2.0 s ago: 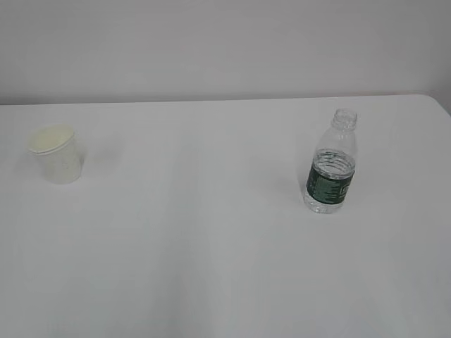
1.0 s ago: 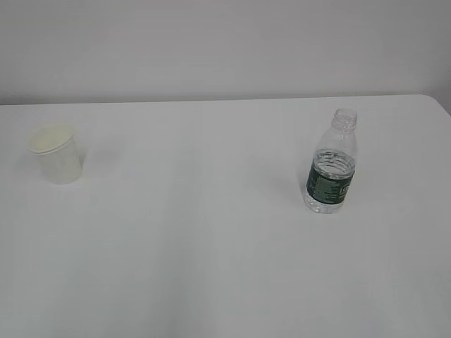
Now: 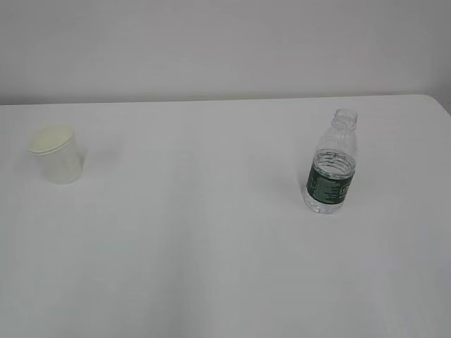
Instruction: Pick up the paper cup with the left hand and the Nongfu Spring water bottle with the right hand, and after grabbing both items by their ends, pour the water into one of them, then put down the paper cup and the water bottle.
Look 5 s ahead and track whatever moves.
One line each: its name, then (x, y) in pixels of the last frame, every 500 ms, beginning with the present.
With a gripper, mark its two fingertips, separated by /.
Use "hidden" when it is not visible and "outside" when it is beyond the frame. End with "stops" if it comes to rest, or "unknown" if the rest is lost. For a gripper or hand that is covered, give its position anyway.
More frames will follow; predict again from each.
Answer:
robot's right gripper: outside outside outside outside outside outside outside outside (439, 101)/outside (414, 107)/outside (393, 140)/(436, 128)

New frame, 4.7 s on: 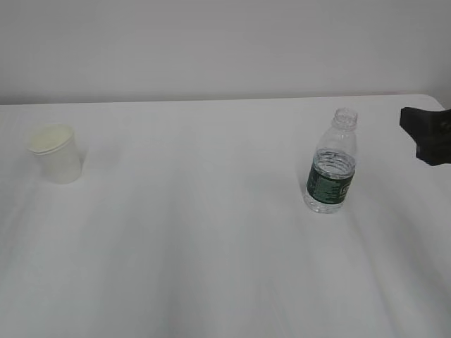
robot's left gripper: outside outside outside outside/(4, 184) outside/(14, 187) (5, 199)/(32, 200) (12, 218)/(39, 219) stops
robot's right gripper: (403, 118)/(448, 106) (386, 150)/(428, 139) (371, 178)/(410, 167) (354, 185)/(390, 170) (347, 199)/(381, 183) (342, 205)/(376, 189) (350, 206)/(385, 191) (347, 214)/(380, 200) (341, 202)/(374, 189) (335, 209)/(368, 199) (329, 197)/(362, 187)

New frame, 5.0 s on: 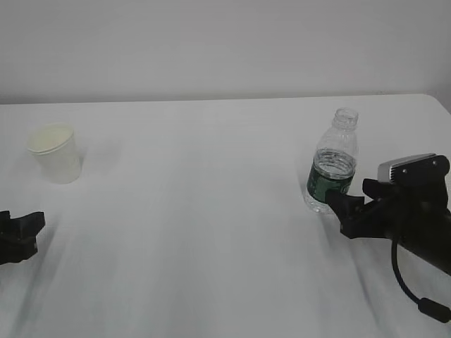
clear water bottle with green label: (332, 165) (332, 165) (332, 165) (332, 163) (332, 163) (333, 163) (333, 162) (334, 161) (334, 160) (334, 159) (333, 155)
robot's left gripper: (12, 218)/(39, 219) (12, 218)/(39, 218) (14, 209)/(40, 210) (15, 203)/(41, 204) stops
robot's right gripper: (329, 197)/(362, 187) (326, 192)/(358, 182) (325, 189)/(357, 179) (317, 192)/(348, 181) (312, 190)/(341, 179) (310, 184)/(339, 173) (306, 183)/(334, 172) (304, 179)/(332, 167) (307, 177)/(329, 168) (307, 177)/(329, 168) (307, 172)/(328, 162)

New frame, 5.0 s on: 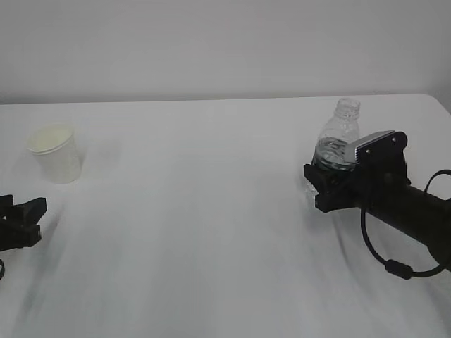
clear water bottle with green label: (333, 154) (338, 134) (340, 127) (338, 129) (335, 130) stops
robot's left gripper: (15, 202)/(41, 204) (15, 200)/(41, 202) (13, 186)/(41, 188) (3, 167)/(31, 170) (16, 169)/(43, 172) (21, 171)/(54, 174) (23, 163)/(57, 166) (31, 156)/(65, 159) (36, 148)/(68, 151) (51, 141)/(82, 145) (52, 141)/(81, 145)
robot's right gripper: (307, 171)/(328, 161) (310, 153)/(332, 142) (311, 145)/(333, 134) (310, 146)/(332, 135) (307, 149)/(328, 136) stops

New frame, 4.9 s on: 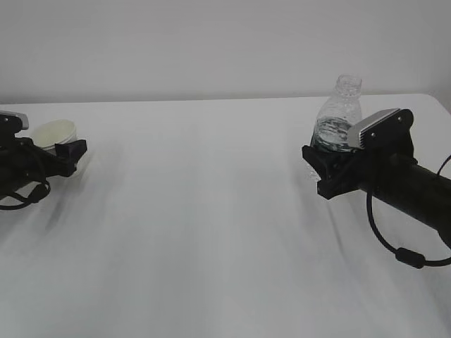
white paper cup: (60, 149) (61, 148) (65, 146) (73, 144) (84, 131) (123, 143) (160, 157) (191, 176) (210, 194) (218, 198) (224, 205)
clear water bottle with green label: (334, 133) (333, 133) (333, 134) (332, 134) (332, 134) (328, 133) (324, 134) (318, 138) (313, 145) (310, 143) (292, 137)
robot's left gripper: (52, 141)/(81, 144) (54, 146)/(82, 150) (59, 142)/(81, 145) (72, 145)/(91, 150) (85, 129)/(103, 136) (122, 136)/(136, 147) (167, 149)/(179, 164) (201, 168)/(210, 186) (222, 187)/(228, 210) (234, 190)/(239, 214) (239, 196)/(244, 221)
robot's right gripper: (306, 152)/(327, 139) (307, 152)/(327, 140) (307, 153)/(327, 140) (307, 153)/(327, 140) (306, 153)/(326, 140) (303, 148)/(322, 134) (297, 154)/(315, 139) (291, 160)/(308, 143) (286, 168)/(301, 149) (282, 168)/(297, 148) (266, 158)/(278, 136)

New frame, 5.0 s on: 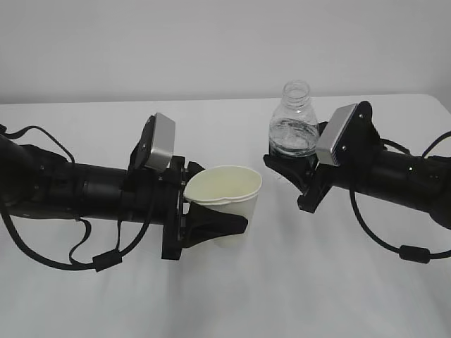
white paper cup: (224, 205) (225, 206) (225, 213) (228, 214) (230, 215) (232, 215) (232, 215) (232, 214) (231, 213) stops
clear water bottle with green label: (293, 137) (278, 139) (278, 138) (277, 136) (276, 135) stops
robot's left gripper: (239, 196)/(243, 221) (239, 197)/(244, 222) (240, 204)/(243, 231) (246, 208)/(248, 237) (247, 207)/(249, 236) (247, 203)/(250, 232) (247, 203)/(250, 231) (247, 205)/(250, 234) (247, 206)/(249, 234) (246, 204)/(249, 232) (245, 202)/(249, 229)
robot's right gripper: (268, 159)/(281, 137) (255, 160)/(266, 135) (257, 159)/(266, 132) (260, 154)/(270, 127) (254, 152)/(263, 124) (255, 141)/(264, 113) (258, 137)/(265, 109) (260, 135)/(266, 107) (263, 132)/(268, 105) stops

